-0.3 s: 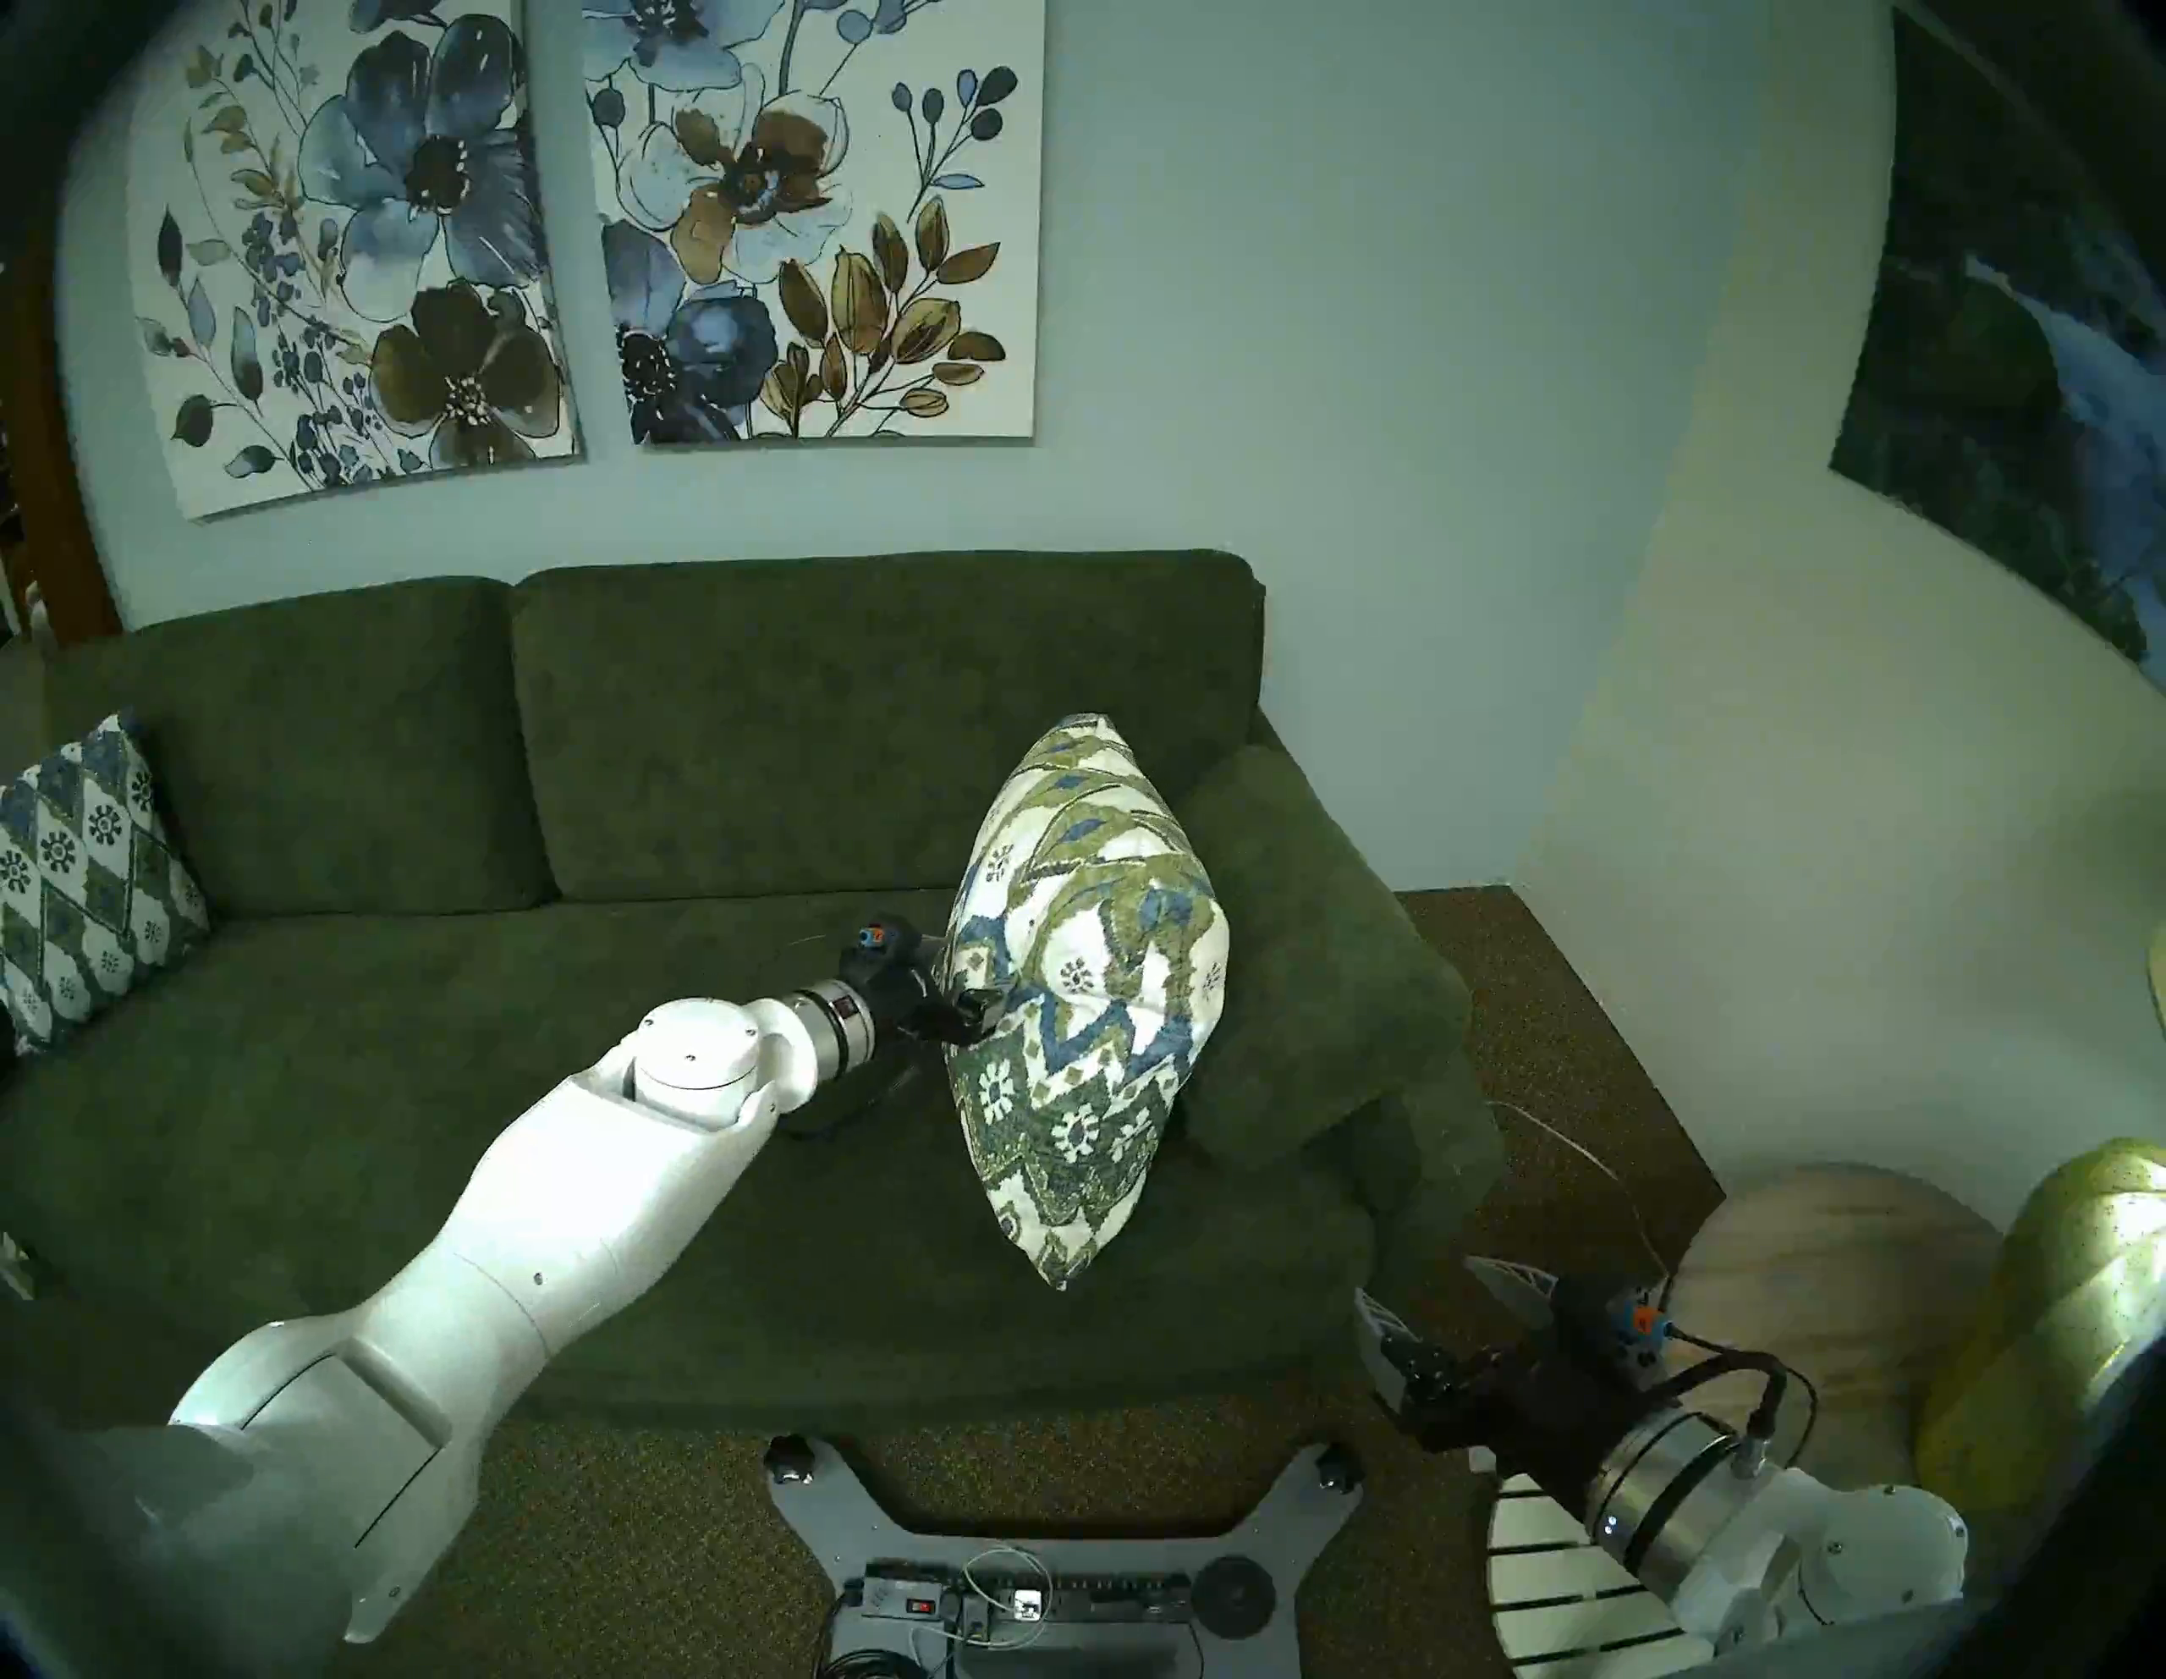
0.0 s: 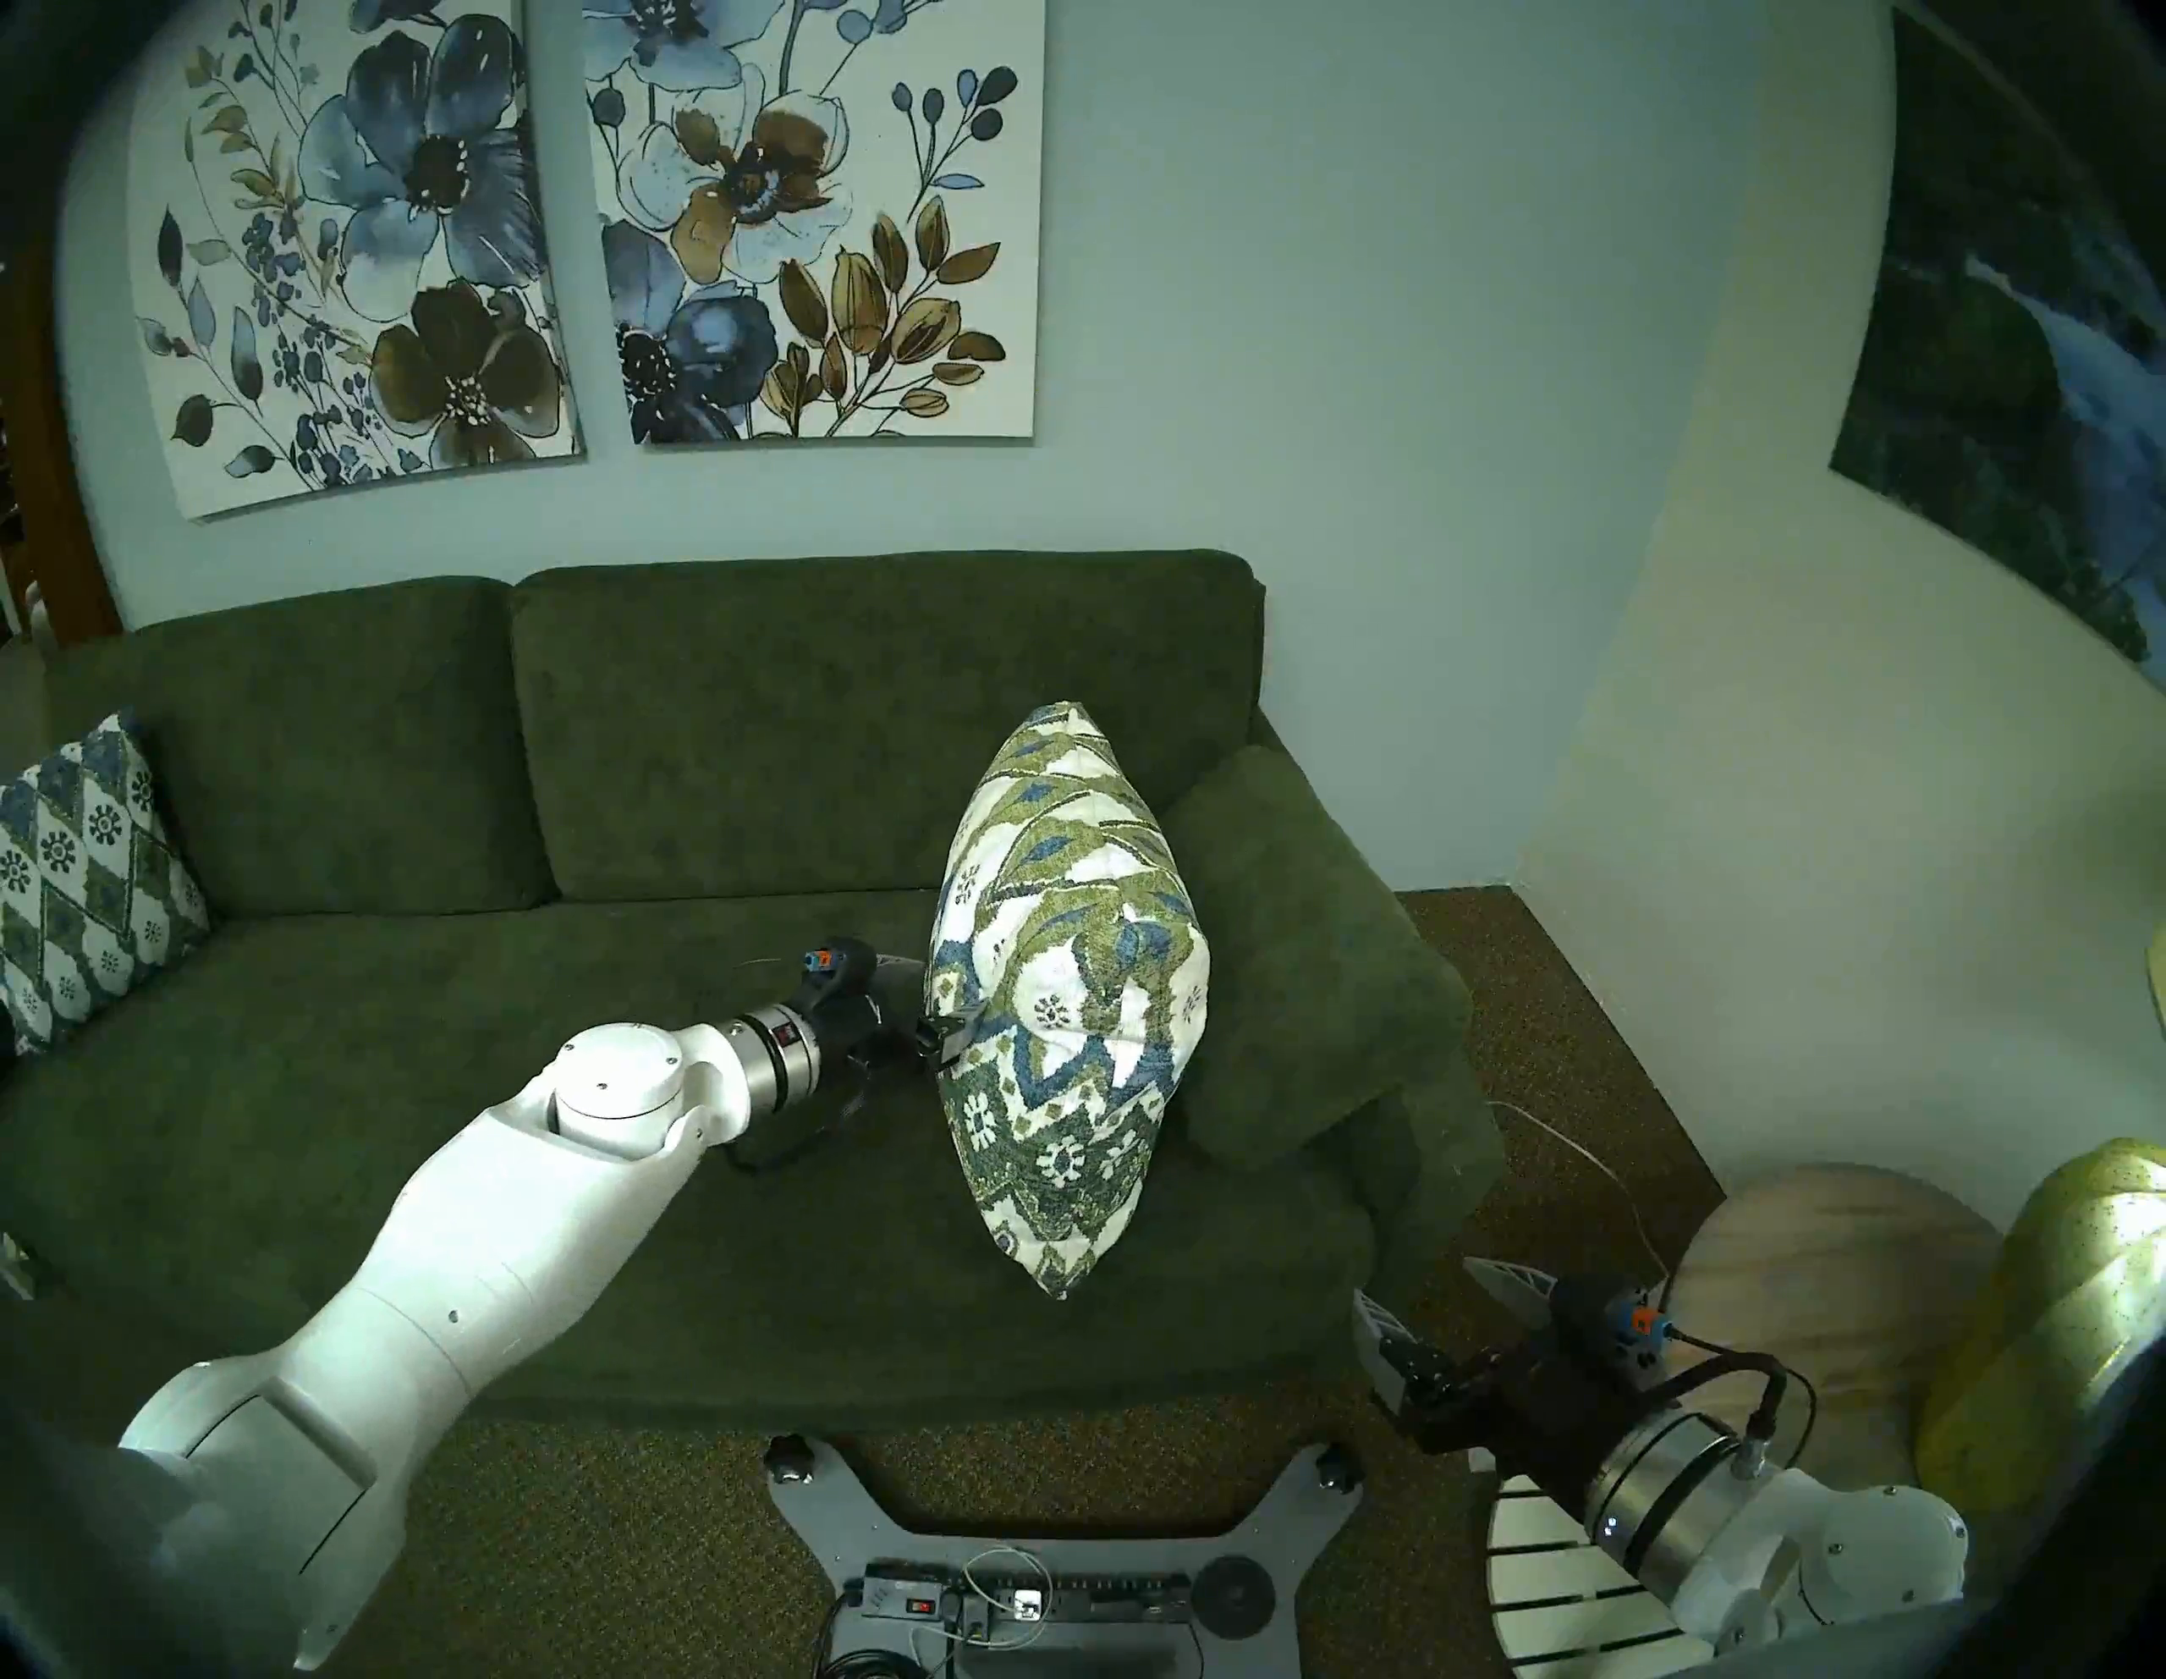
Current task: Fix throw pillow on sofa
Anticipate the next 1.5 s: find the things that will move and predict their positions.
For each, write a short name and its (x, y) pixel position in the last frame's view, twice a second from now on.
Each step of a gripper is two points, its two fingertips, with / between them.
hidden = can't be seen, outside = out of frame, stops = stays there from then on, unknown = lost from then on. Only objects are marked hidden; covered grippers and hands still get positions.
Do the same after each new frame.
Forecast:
green and white zigzag throw pillow: (1066, 992) (1141, 995) stops
robot's left gripper: (894, 971)/(957, 1012) (884, 993)/(940, 1041) (776, 910)/(830, 952) (556, 876)/(611, 905)

